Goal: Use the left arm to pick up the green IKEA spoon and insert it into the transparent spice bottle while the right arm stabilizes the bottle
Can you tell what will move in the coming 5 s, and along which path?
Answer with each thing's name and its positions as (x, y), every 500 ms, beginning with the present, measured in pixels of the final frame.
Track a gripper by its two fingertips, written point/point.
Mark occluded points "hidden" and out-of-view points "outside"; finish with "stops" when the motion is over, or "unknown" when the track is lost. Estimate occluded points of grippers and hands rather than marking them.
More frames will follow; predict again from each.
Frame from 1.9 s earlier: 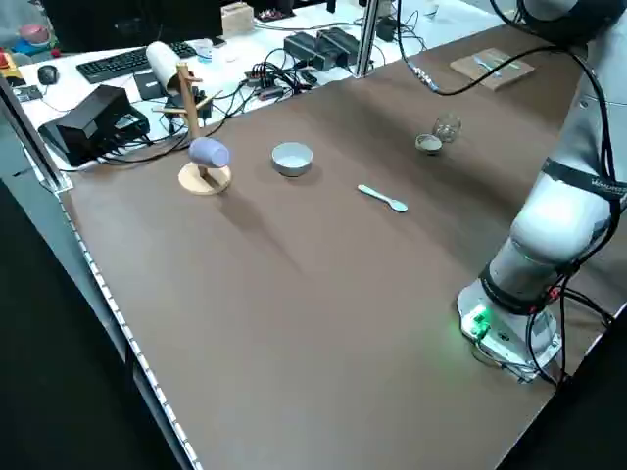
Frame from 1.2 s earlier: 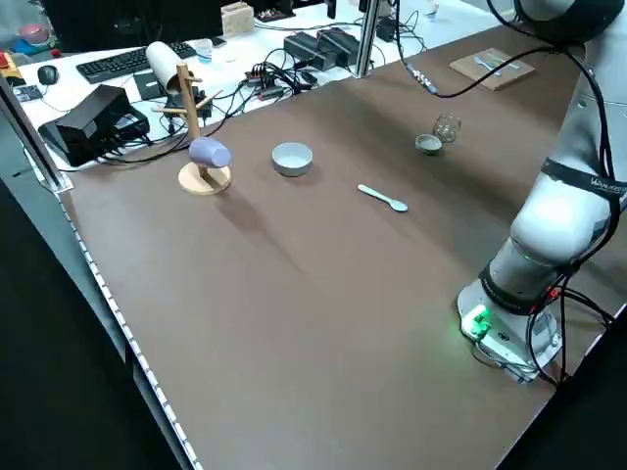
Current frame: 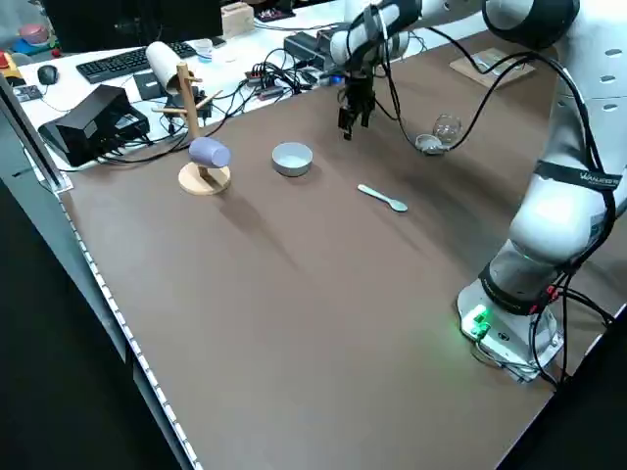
light green plastic spoon: (384, 199) (384, 199) (384, 199) (384, 199) (384, 199) (385, 199) (385, 197) (386, 192) (388, 165) (389, 138) (393, 120)
left gripper: (348, 139)/(365, 126) (356, 165)/(370, 151) (361, 182)/(373, 168) (361, 188)/(372, 175) (361, 193)/(371, 181) (362, 195)/(369, 186) (363, 194)/(367, 188) (364, 190)/(368, 184) (367, 161)/(371, 156) (371, 133)/(375, 128) (376, 112)/(380, 108)
right gripper: outside outside outside outside (464, 88)/(492, 95) (460, 98)/(485, 106) (454, 108)/(478, 117) (450, 112)/(474, 122) (446, 116)/(469, 127) (441, 119)/(464, 132) (437, 123)/(460, 136)

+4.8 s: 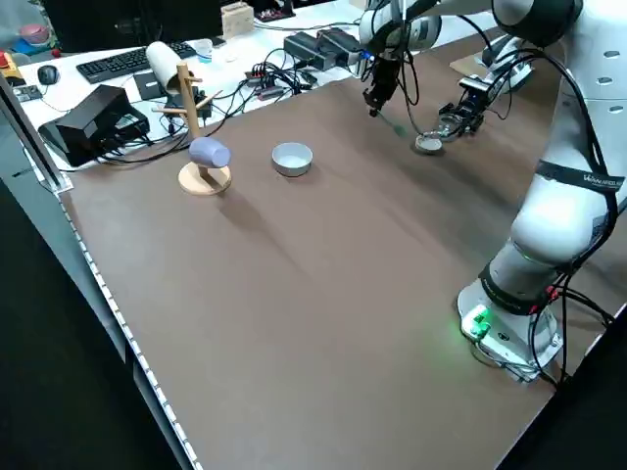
light green plastic spoon: (390, 122) (396, 115) (403, 109) (411, 100) (420, 91) (426, 84) (430, 79) (434, 79) (437, 88) (440, 97) (442, 105)
left gripper: (373, 116)/(377, 112) (380, 107)/(384, 103) (387, 99)/(391, 95) (395, 91)/(399, 87) (402, 83)/(406, 80) (411, 75)/(415, 72) (419, 66)/(425, 64) (426, 63)/(432, 62) (429, 72)/(435, 71) (432, 82)/(438, 81) (434, 90)/(440, 89)

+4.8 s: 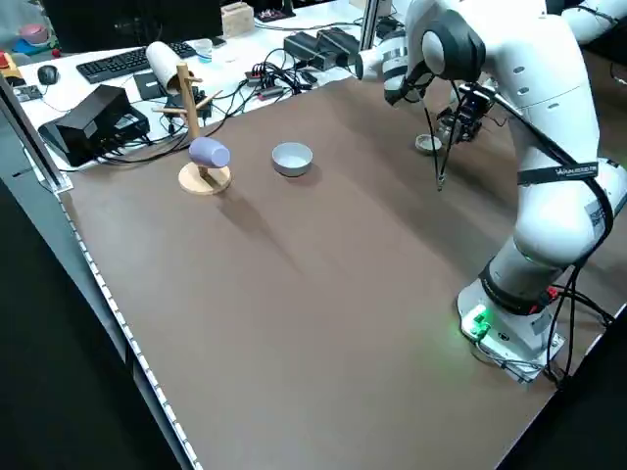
light green plastic spoon: (442, 103) (442, 109) (442, 115) stops
left gripper: (434, 87)/(440, 86) (433, 94)/(439, 93) (432, 100)/(438, 99) (430, 102)/(442, 101) (428, 104)/(446, 103) (426, 102)/(450, 100) (425, 81)/(450, 79) (424, 59)/(450, 57) (420, 46)/(448, 42) (407, 51)/(437, 43) (388, 52)/(420, 40)
right gripper: (437, 129)/(453, 139) (437, 129)/(453, 139) (437, 129)/(453, 139) (437, 129)/(453, 139) (437, 129)/(453, 139) (437, 129)/(453, 139) (439, 126)/(458, 138) (441, 123)/(462, 137) (445, 118)/(468, 132) (453, 106)/(477, 113) (466, 79)/(489, 75)

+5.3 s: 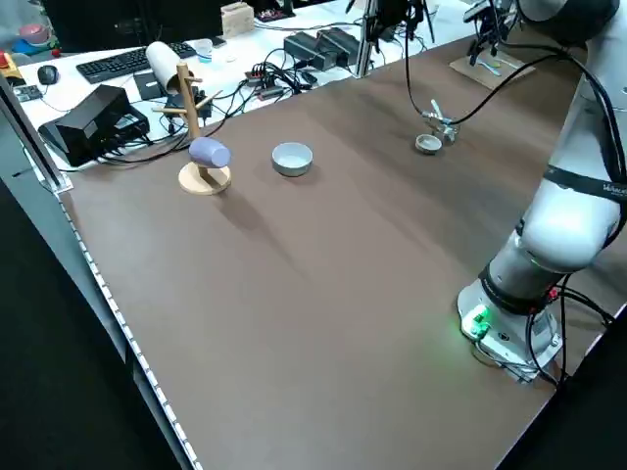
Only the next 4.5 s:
left gripper: (378, 52)/(410, 39) outside outside outside (348, 4)/(373, 0) (347, 8)/(372, 1) (346, 11)/(371, 2) (345, 14)/(370, 3) stops
right gripper: (472, 65)/(495, 55) (483, 41)/(506, 33) (495, 17)/(516, 12) outside outside outside outside outside outside outside

